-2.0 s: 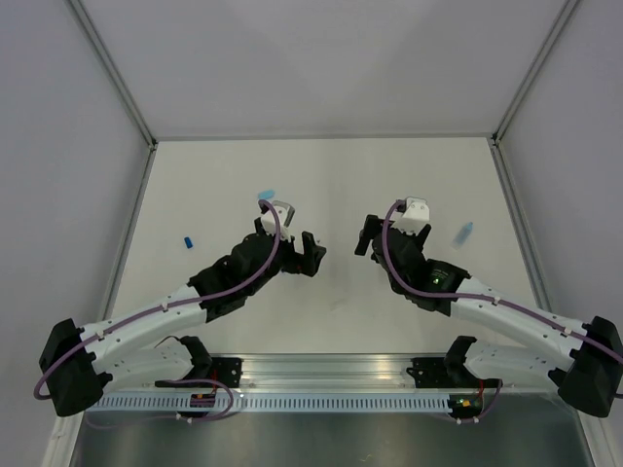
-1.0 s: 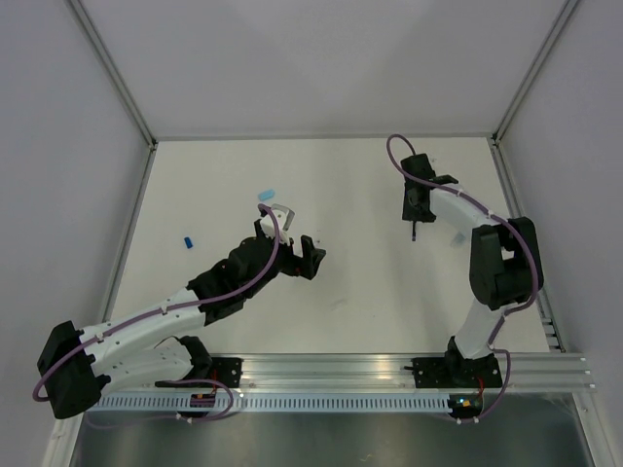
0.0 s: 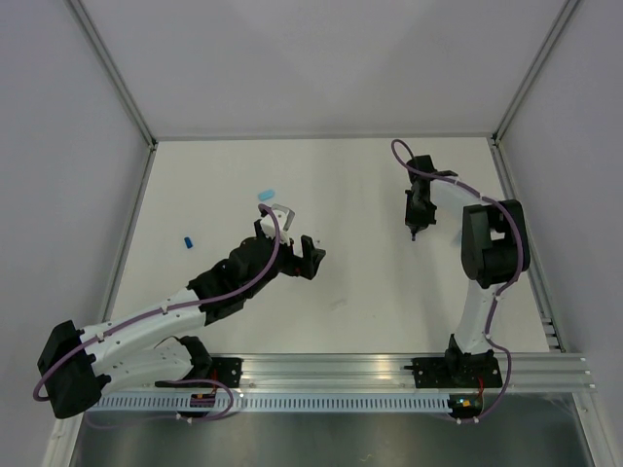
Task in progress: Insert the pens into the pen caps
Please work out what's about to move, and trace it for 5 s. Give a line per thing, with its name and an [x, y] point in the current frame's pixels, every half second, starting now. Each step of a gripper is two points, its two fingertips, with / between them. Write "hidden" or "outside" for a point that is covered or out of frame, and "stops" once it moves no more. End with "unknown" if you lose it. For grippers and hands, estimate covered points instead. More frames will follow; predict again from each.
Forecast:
dark purple pen: [415, 222] [393, 237] [346, 247] [324, 259] [324, 260] [327, 265] [332, 260] [384, 218] [419, 223] [430, 224] [430, 225]
robot's left gripper: [293, 239]/[323, 250] [297, 240]/[321, 242] [312, 242]/[330, 244] [321, 245]/[330, 248] [329, 251]/[329, 251] [330, 254]/[330, 254] [323, 252]/[333, 257] [326, 255]/[345, 270] [323, 288]/[340, 302] [330, 296]/[342, 309] [332, 297]/[335, 300]
robot's right gripper: [415, 232]/[415, 232] [395, 246]/[395, 246] [348, 257]/[348, 257] [326, 269]/[326, 269] [318, 270]/[323, 268] [315, 277]/[320, 274] [323, 277]/[323, 277] [373, 230]/[373, 230] [411, 228]/[411, 228] stops

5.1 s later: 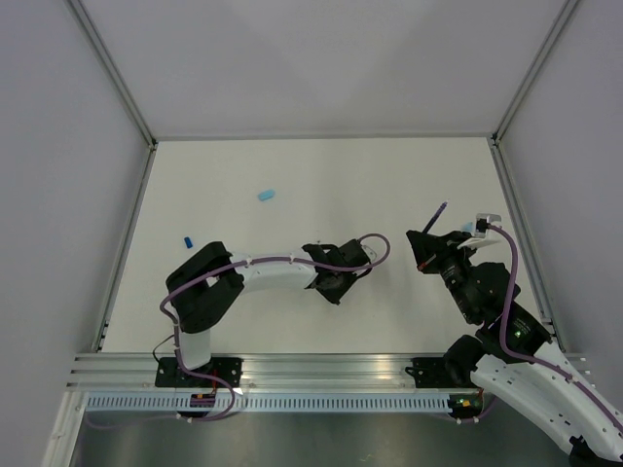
dark purple pen: [430, 225] [424, 227] [394, 233] [352, 249] [337, 259] [338, 260] [340, 263] stops
clear pen cap: hidden hidden hidden [319, 199] [330, 205] [334, 217] [336, 225] [337, 231] stops
robot's left gripper: [332, 295]/[335, 298] [331, 287]/[333, 288] [322, 253]/[323, 254] [320, 201]/[321, 202] [330, 206]/[331, 207] [335, 217]/[336, 217] [338, 224]/[339, 225] [340, 231]/[341, 232] [341, 236]/[342, 237] [338, 246]/[346, 256] [340, 230]/[351, 242]
robot's right gripper: [411, 232]/[411, 232] [407, 234]/[407, 234] [379, 240]/[379, 240] [340, 263]/[340, 263] [326, 276]/[326, 276] [326, 274]/[326, 274] [327, 274]/[327, 274] stops

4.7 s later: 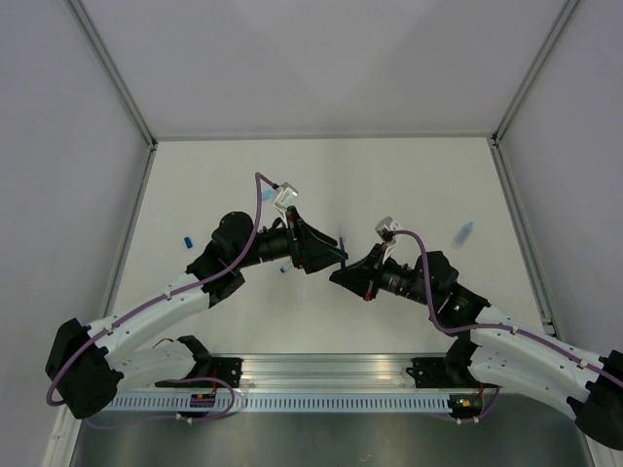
dark purple pen: [343, 262] [341, 265] [339, 269] [335, 262] [330, 248] [332, 242] [332, 240] [339, 229] [347, 217] [365, 242] [364, 244]
clear pen cap: [342, 233] [340, 235] [337, 240] [330, 235] [323, 223] [322, 219] [322, 217] [333, 205] [345, 193] hidden hidden
robot's left gripper: [337, 242]/[347, 254] [340, 223]/[352, 234] [346, 233]/[346, 233] [336, 230]/[336, 231] [329, 217]/[329, 217] [329, 214]/[329, 215] [329, 213]/[330, 213] [320, 242]/[333, 248] [293, 245]/[319, 248] [266, 246]/[296, 247] [264, 245]/[294, 246]
robot's right gripper: [332, 275]/[332, 275] [330, 278]/[330, 278] [329, 281]/[329, 281] [327, 276]/[327, 276] [328, 259]/[328, 259] [329, 256]/[329, 256] [332, 253]/[332, 253] [330, 226]/[330, 226] [348, 241]/[348, 241] [364, 255]/[365, 255] [362, 255]/[366, 255]

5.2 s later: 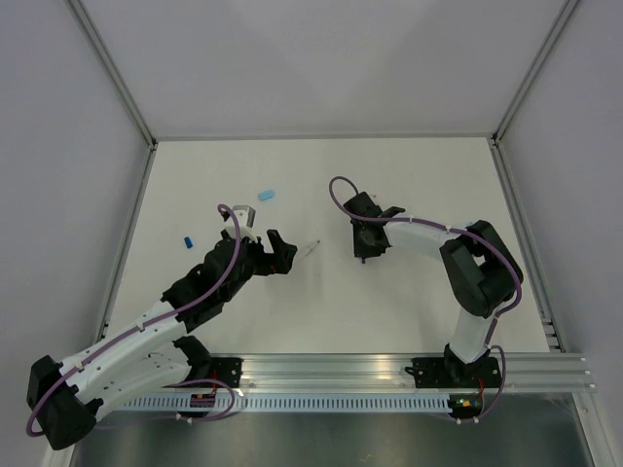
white marker with blue end: [300, 256] [300, 256] [300, 256] [300, 256] [302, 258] [304, 261] [330, 245] [338, 240] [338, 240] [336, 243] [334, 246]
robot's left gripper: [264, 245]/[294, 246] [270, 249]/[300, 253] [287, 257]/[311, 266] [294, 255]/[312, 262] [299, 257]/[301, 258] [303, 261]/[303, 261] [333, 244]/[333, 244] [341, 240]/[341, 240] [340, 239]/[340, 239] [342, 239]/[345, 239] [344, 241]/[345, 241]
robot's right gripper: [361, 255]/[367, 255] [365, 233]/[375, 233] [363, 244]/[372, 243] [364, 236]/[372, 234] [365, 238]/[373, 236] [348, 252]/[360, 247] [336, 256]/[347, 251] [331, 260]/[339, 254] [333, 256]/[334, 255] [329, 259]/[330, 258] [327, 263]/[329, 262]

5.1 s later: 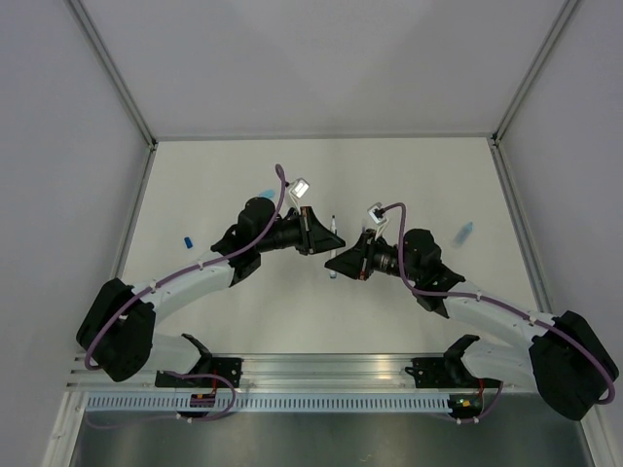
white marker with blue end: [333, 247] [338, 250] [344, 246] [379, 232] [383, 231] [385, 231] [385, 232] [385, 233] [385, 233] [382, 234] [374, 238]
small dark blue cap: [188, 242] [188, 242] [188, 242] [188, 242] [188, 242] [188, 242] [188, 242] [188, 243] [188, 243] [208, 244] [265, 249]
robot's left gripper: [344, 242]/[345, 243] [347, 247]/[348, 248] [335, 241]/[351, 243] [308, 233]/[329, 241] [215, 208]/[237, 194] [180, 240]/[195, 224] [181, 253]/[194, 241] [180, 249]/[188, 242] [183, 247]/[188, 242] [202, 240]/[204, 238] [294, 236]/[296, 237]
robot's right gripper: [326, 264]/[328, 263] [322, 271]/[322, 270] [328, 265]/[330, 264] [364, 244]/[366, 244] [366, 241]/[368, 241] [364, 243]/[366, 243] [361, 245]/[364, 245] [363, 244]/[365, 244] [363, 244]/[365, 244] [364, 244]/[366, 244] [359, 248]/[361, 247]

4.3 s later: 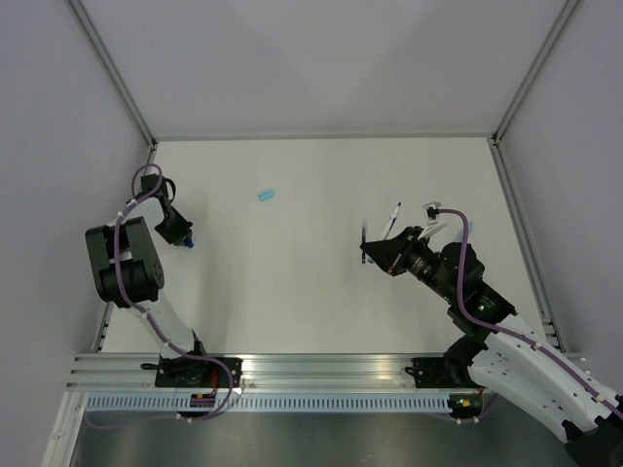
white marker with blue end: [385, 233] [377, 236] [369, 240] [374, 238] [379, 237] [387, 235] [393, 233] [397, 232] [402, 232] [405, 232] [407, 232]
small dark blue cap: [189, 242] [245, 248] [302, 253] [289, 243] [266, 265] [267, 273] [264, 277] [260, 280] [256, 282] [251, 285] [251, 285]
robot's left gripper: [188, 243]/[190, 241] [274, 233]/[276, 233] [306, 249]/[306, 251] [292, 237]/[294, 237] [263, 262]/[266, 261] [266, 269]/[268, 268] [258, 279]/[272, 268] [264, 234]/[290, 234] [267, 234]/[276, 262] [263, 249]/[263, 275] [254, 264]/[250, 286]
robot's right gripper: [363, 244]/[365, 244] [363, 244]/[365, 244] [349, 255]/[351, 254] [354, 252]/[356, 251] [362, 250]/[364, 249] [369, 246]/[371, 245] [374, 244]/[376, 244] [377, 243]/[379, 242] [381, 242]/[384, 241] [384, 241]/[386, 240] [386, 240]/[388, 239]

